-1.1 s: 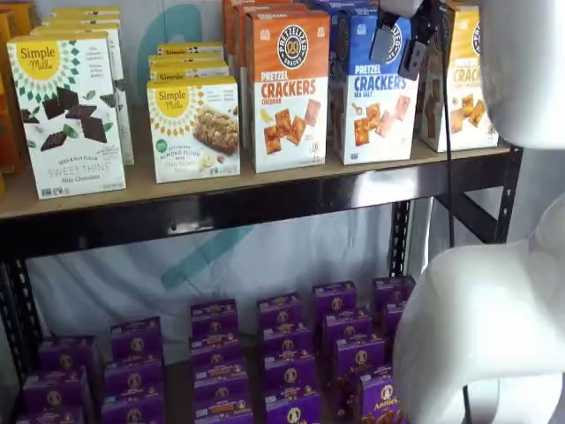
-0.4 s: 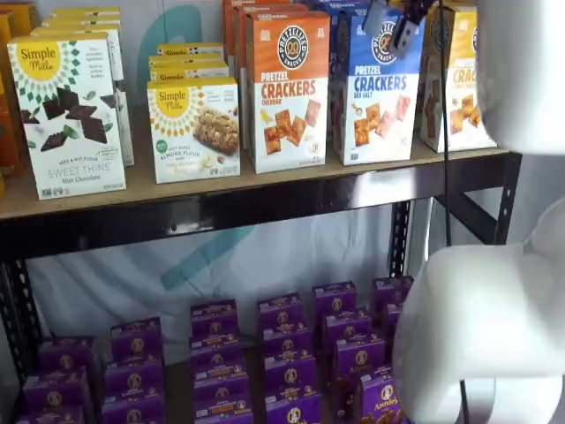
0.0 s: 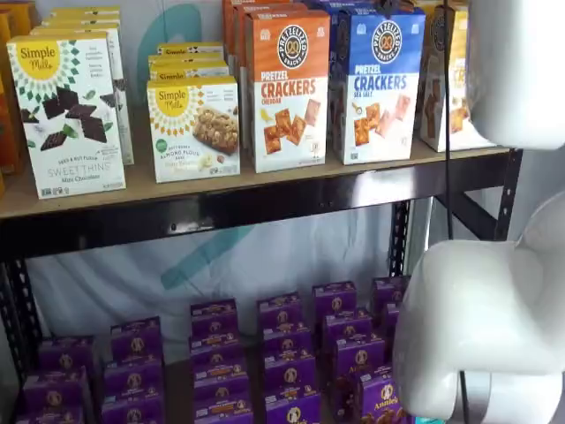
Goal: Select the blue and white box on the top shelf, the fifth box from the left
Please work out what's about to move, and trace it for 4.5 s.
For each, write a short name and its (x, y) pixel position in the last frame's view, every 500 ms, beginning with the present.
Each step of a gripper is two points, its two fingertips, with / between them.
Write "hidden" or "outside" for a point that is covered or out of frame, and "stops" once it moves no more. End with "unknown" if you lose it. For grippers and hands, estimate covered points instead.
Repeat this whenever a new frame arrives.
blue and white pretzel crackers box: (378, 85) (378, 85) (378, 85) (378, 85) (379, 86) (379, 86) (379, 86) (380, 85) (387, 87) (400, 97)
robot gripper: (362, 0)/(387, 18) (367, 0)/(386, 10) (370, 10)/(381, 29) (374, 25)/(386, 43) (380, 34)/(393, 53) (381, 42)/(390, 57) (381, 43)/(389, 57) (381, 43)/(388, 57) (387, 38)/(396, 51) (402, 42)/(413, 57)

